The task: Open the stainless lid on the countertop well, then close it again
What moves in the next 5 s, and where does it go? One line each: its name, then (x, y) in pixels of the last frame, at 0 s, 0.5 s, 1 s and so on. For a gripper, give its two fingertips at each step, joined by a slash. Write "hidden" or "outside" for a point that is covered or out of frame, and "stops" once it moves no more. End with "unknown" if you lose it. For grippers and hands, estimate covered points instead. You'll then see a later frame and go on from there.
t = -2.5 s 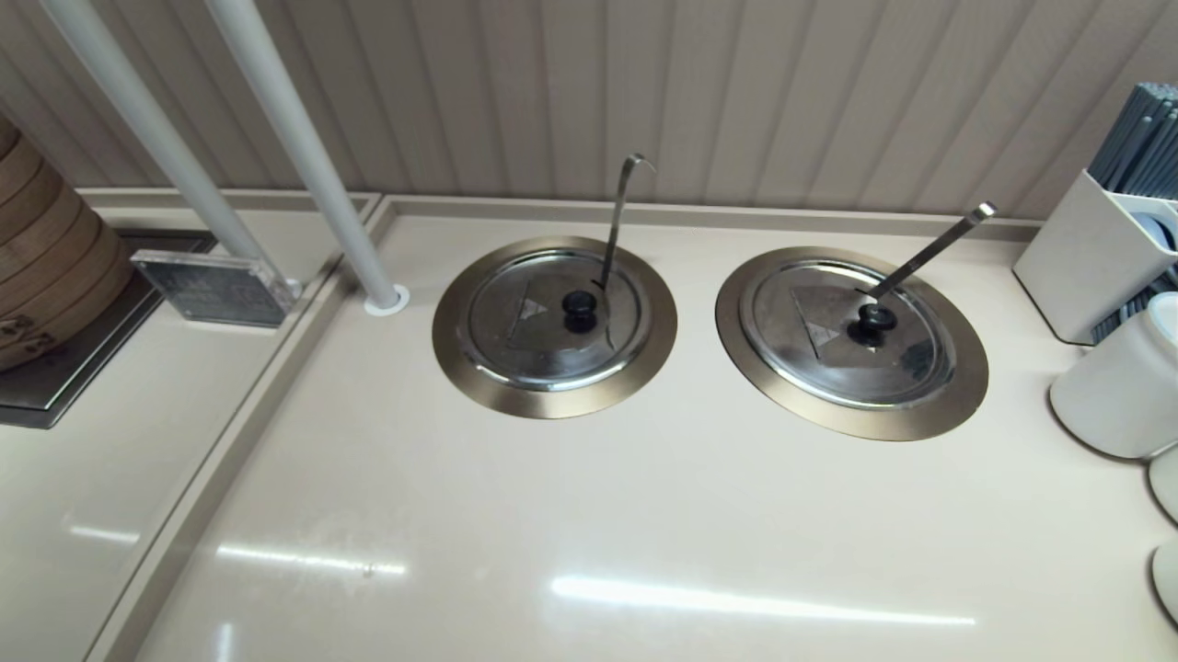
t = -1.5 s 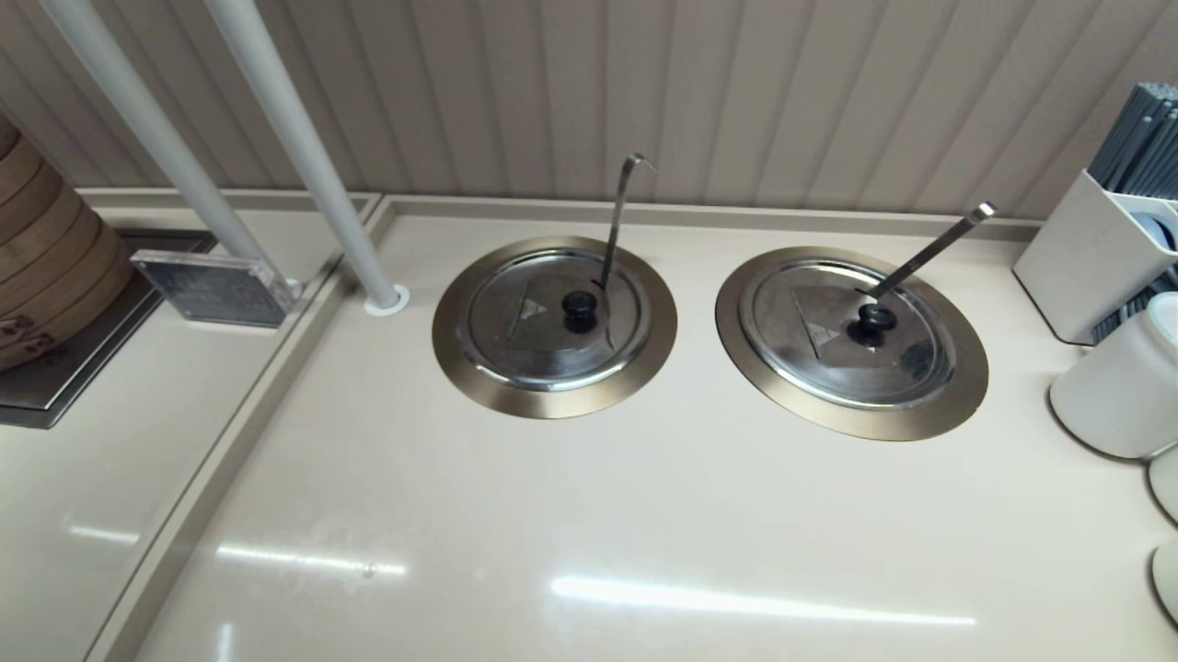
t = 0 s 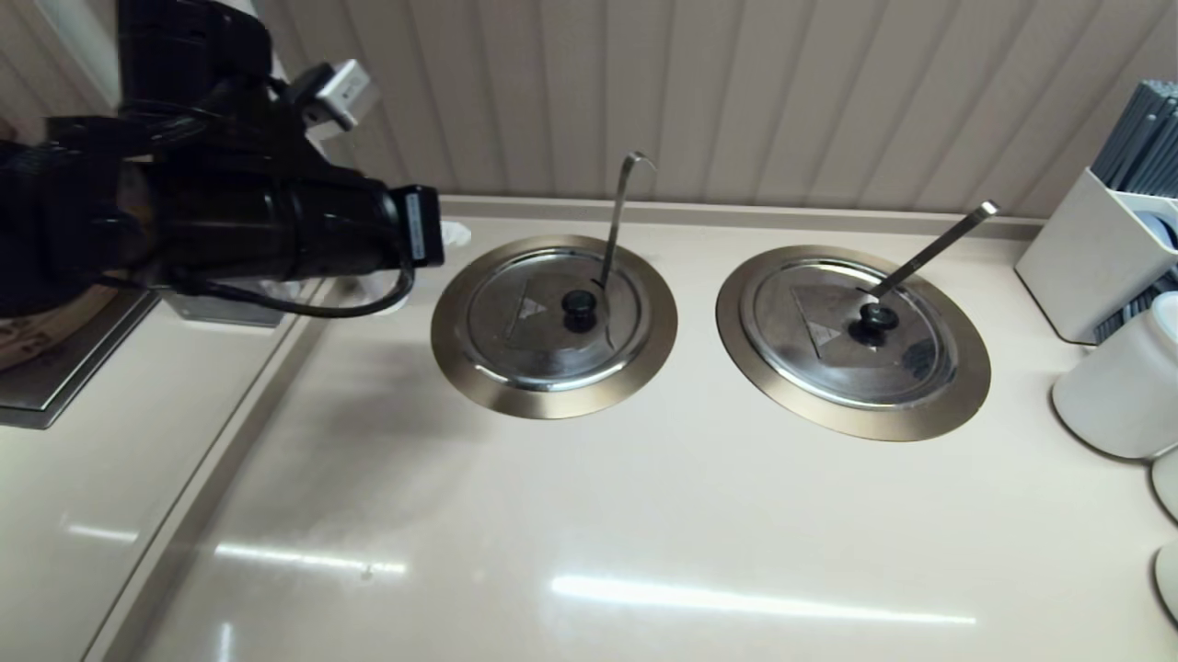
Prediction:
robot's left gripper: (465, 231)/(468, 230) (495, 243)/(543, 238) (527, 266)/(601, 260) (543, 303)/(622, 300) (549, 302)/(631, 303) (544, 308)/(624, 310) (536, 304)/(614, 303) (530, 300)/(607, 297) (529, 304)/(605, 304) (525, 307)/(601, 307) (515, 302)/(590, 301)

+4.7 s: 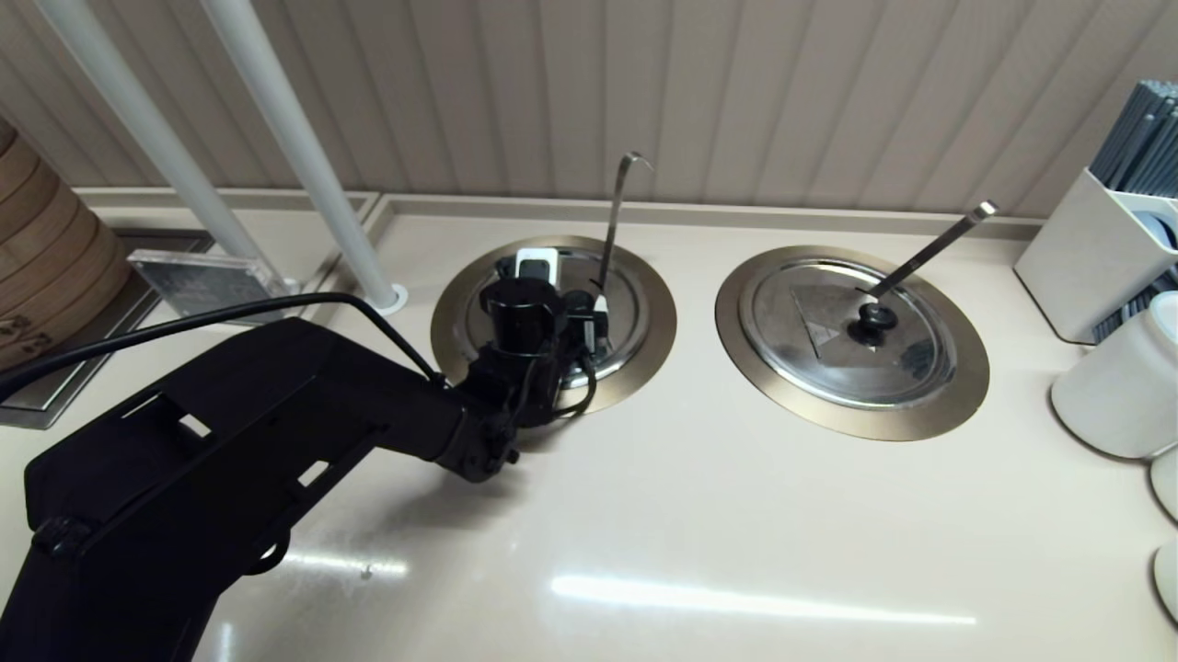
hinged stainless lid with black knob: (563, 311) (563, 311) (562, 308) (559, 303) (555, 295) (546, 287) (537, 281) (528, 280) (519, 279) (508, 279) (489, 286)
robot's left gripper: (521, 304)/(596, 304) (513, 301)/(588, 300) (510, 294)/(586, 292) (509, 288)/(586, 286) (499, 272)/(579, 267) (478, 257)/(559, 250) (457, 242)/(540, 241) (442, 234)/(526, 240) (428, 233)/(512, 244) (405, 221)/(491, 236) (388, 195)/(479, 209)

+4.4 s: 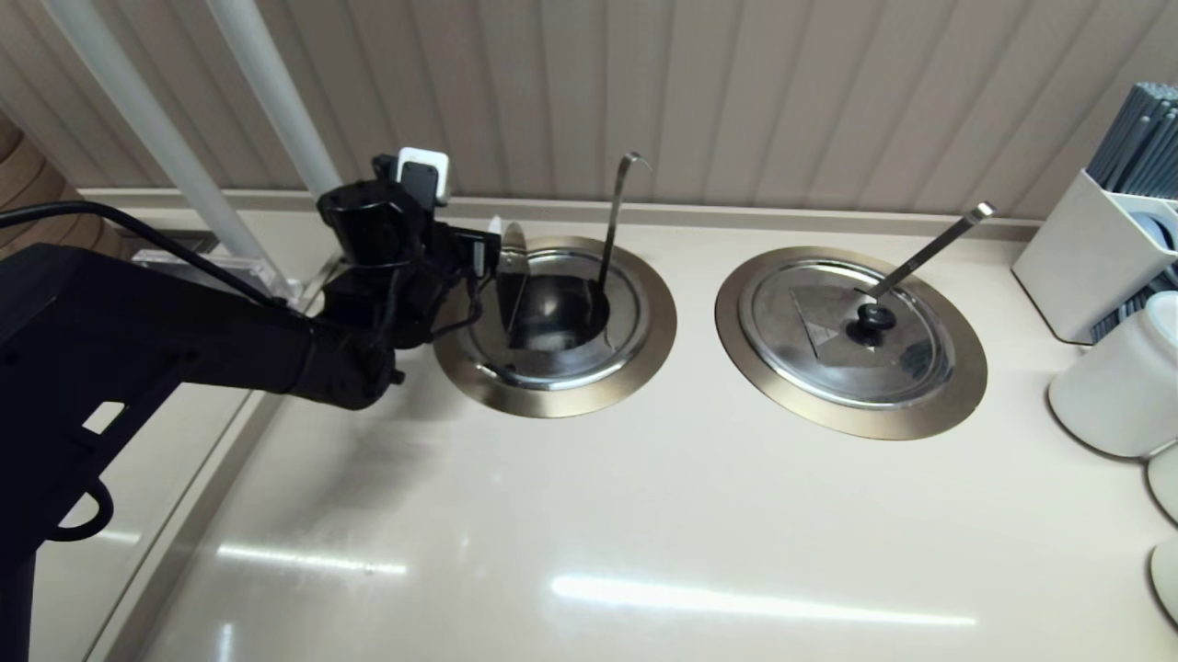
hinged stainless lid with black knob: (512, 278) (493, 285) (476, 291) stops
steel ladle with hooked handle: (615, 230) (615, 230) (615, 230) (617, 232) (617, 232) (617, 232) (617, 232) (617, 232) (617, 232) (600, 228) (574, 221)
robot's left gripper: (412, 225)/(496, 240) (390, 200)/(479, 215) (373, 167)/(469, 171) (468, 219)/(558, 218) (503, 232)/(587, 233) (562, 261)/(638, 270) (587, 249)/(660, 263) (593, 266)/(661, 281) (596, 257)/(648, 268) (610, 240)/(614, 241) (598, 227)/(601, 227)

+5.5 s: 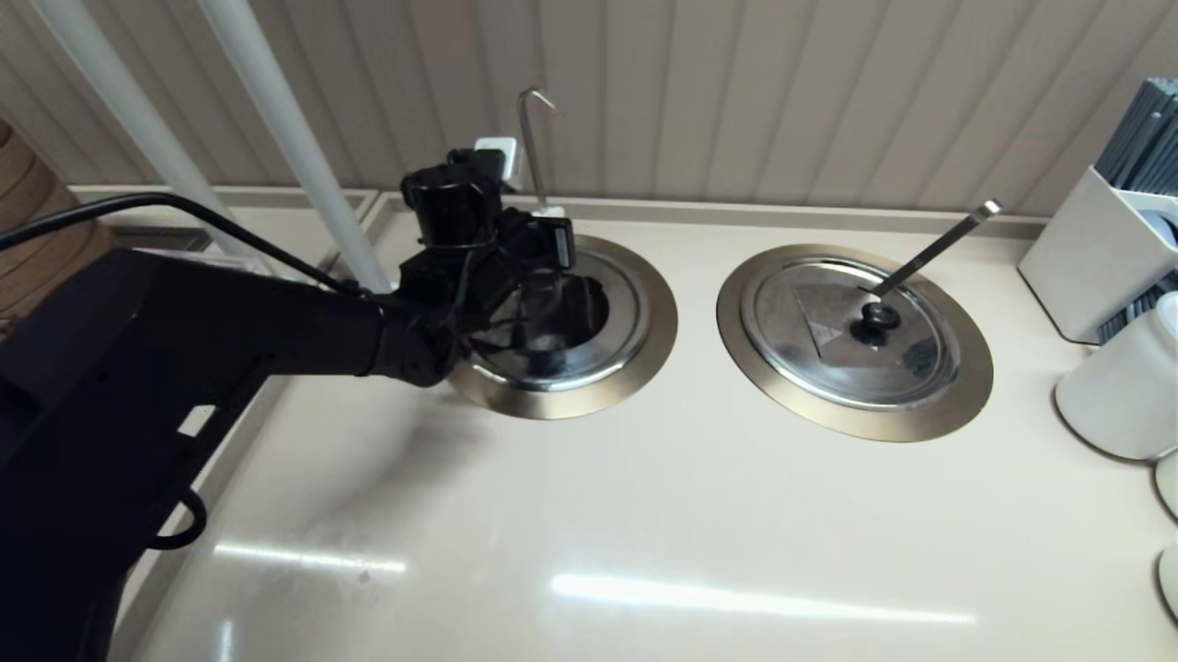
steel ladle with hooked handle: (545, 213) (533, 199) (544, 197) (550, 207) (547, 218) (544, 223) (541, 228) (537, 224) (550, 226) (550, 237) (552, 242)
robot's left gripper: (556, 208)/(560, 208) (547, 187)/(552, 187) (552, 175)/(556, 175) (566, 203)/(570, 203) (543, 225)/(547, 225) (552, 203)/(556, 203) (564, 238)/(568, 238) (539, 208)/(543, 208) (565, 221)/(568, 221) (577, 243)/(581, 243) (541, 225)/(545, 225)

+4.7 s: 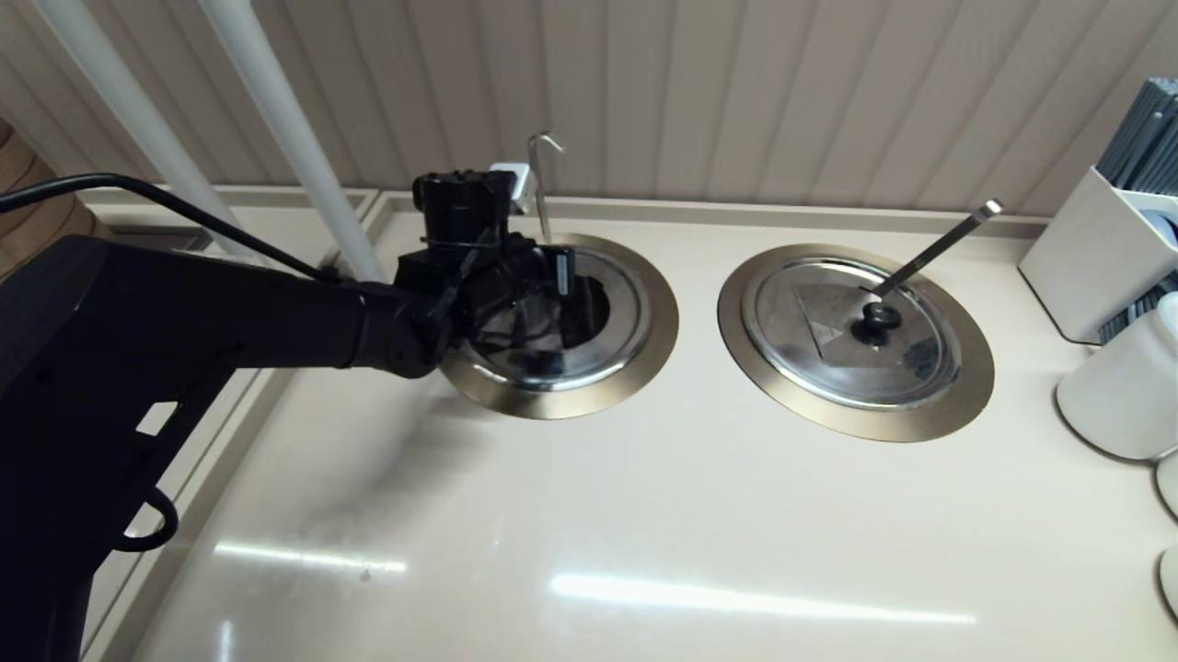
steel ladle with hooked handle: (547, 241) (554, 242) (562, 244) (569, 241) (580, 240) (602, 244) (604, 245) (604, 245) (566, 270) (525, 298) (484, 326)
robot's left gripper: (564, 246)/(567, 247) (547, 227)/(550, 228) (570, 244)/(573, 244) (582, 239)/(586, 239) (588, 235)/(592, 236) (574, 237)/(613, 240) (562, 237)/(624, 239) (543, 241)/(615, 242) (492, 258)/(569, 258) (467, 256)/(548, 247) (399, 279)/(480, 244)

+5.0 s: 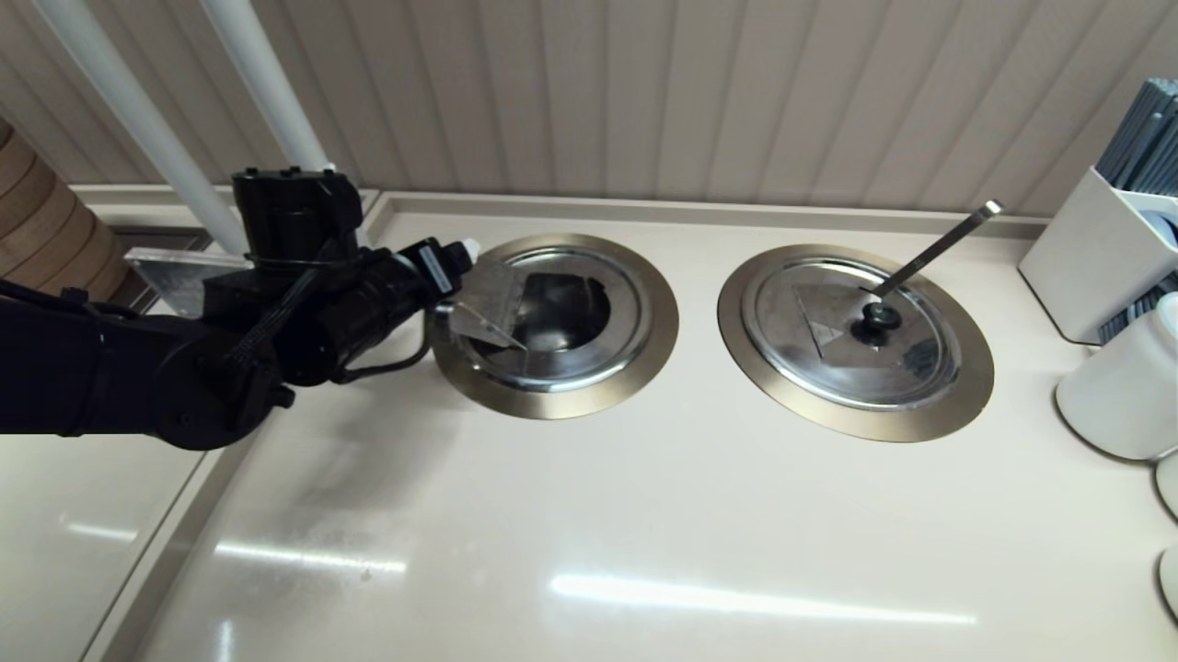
hinged stainless lid with black knob: (471, 294) (471, 294) (471, 294) (472, 293) (476, 290) (491, 281) (520, 278) (547, 293) (561, 306) stops
steel ladle with hooked handle: (484, 326) (483, 330) (483, 335) (483, 338) (487, 334) (498, 333) (505, 334) (513, 337) stops
robot's left gripper: (399, 279)/(480, 244) (385, 299)/(464, 262) (414, 293)/(485, 261) (421, 284)/(492, 252) (440, 264)/(512, 232) (469, 248)/(542, 214) (512, 237)/(588, 203) (554, 252)/(634, 222) (574, 229)/(659, 196) (512, 147)/(598, 94) (369, 195)/(444, 149)

